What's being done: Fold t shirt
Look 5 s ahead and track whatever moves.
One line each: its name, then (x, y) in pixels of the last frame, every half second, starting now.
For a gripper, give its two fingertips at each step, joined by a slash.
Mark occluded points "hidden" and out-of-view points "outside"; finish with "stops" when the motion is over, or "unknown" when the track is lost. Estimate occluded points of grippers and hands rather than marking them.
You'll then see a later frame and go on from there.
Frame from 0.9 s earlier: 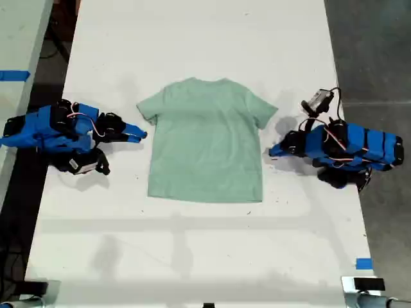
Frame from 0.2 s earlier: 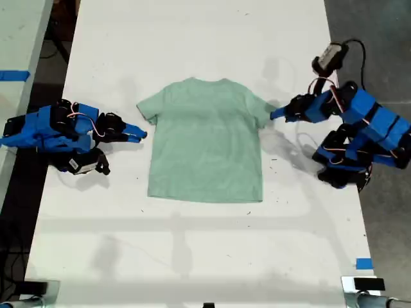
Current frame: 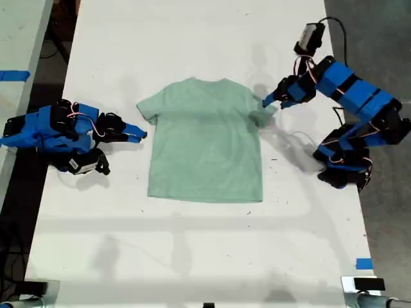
robot's left gripper: (144, 139)/(142, 141) (144, 139)/(142, 141) (144, 139)/(142, 141) (144, 139)/(142, 141) (144, 139)/(142, 141) (144, 139)/(142, 141) (144, 139)/(142, 141) (144, 139)/(142, 141) (144, 139)/(142, 141) (142, 118)/(139, 121) (139, 110)/(136, 114)
robot's right gripper: (279, 104)/(291, 107) (279, 103)/(289, 105) (281, 108)/(282, 108) (233, 102)/(234, 102) (215, 122)/(228, 120) (257, 119)/(258, 119) (272, 151)/(273, 152) stops

